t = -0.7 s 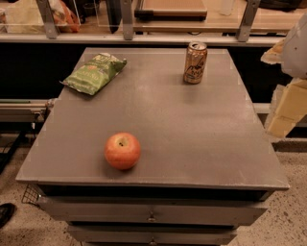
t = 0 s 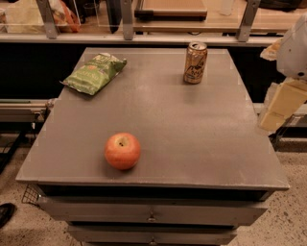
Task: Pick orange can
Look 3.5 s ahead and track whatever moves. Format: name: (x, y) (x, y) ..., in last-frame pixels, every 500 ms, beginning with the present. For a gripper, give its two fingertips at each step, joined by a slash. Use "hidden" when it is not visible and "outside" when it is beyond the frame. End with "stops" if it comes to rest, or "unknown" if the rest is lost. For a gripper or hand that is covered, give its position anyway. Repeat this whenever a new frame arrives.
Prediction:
robot gripper: (260, 132)/(261, 56) (241, 113)/(255, 52) (222, 95)/(249, 48) (203, 82)/(232, 46) (189, 73)/(218, 47) (178, 67)/(203, 49) (175, 63)/(192, 51) (177, 62)/(186, 53)

